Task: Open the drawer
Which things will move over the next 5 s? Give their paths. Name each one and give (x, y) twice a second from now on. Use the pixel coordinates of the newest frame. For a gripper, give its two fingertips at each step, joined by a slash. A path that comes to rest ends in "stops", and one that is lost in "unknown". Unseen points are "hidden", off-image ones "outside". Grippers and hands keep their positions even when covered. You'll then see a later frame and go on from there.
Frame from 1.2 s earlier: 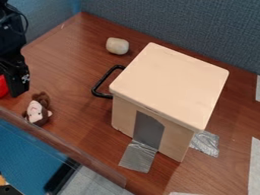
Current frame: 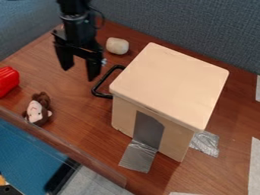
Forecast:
wooden drawer with red front: (156, 98) (156, 98) (152, 96) (141, 91) (139, 90) (139, 90) (139, 90) (134, 87) (124, 83) (116, 80) (113, 78)
black robot gripper: (67, 69)/(92, 80) (85, 76)/(107, 83) (95, 75)/(107, 79) (72, 59)/(76, 60) (68, 61)/(76, 62) (73, 64)/(90, 69) (75, 67)/(98, 75) (70, 69)/(88, 77) (65, 68)/(77, 73) (61, 65)/(67, 69) (55, 59)/(67, 64)

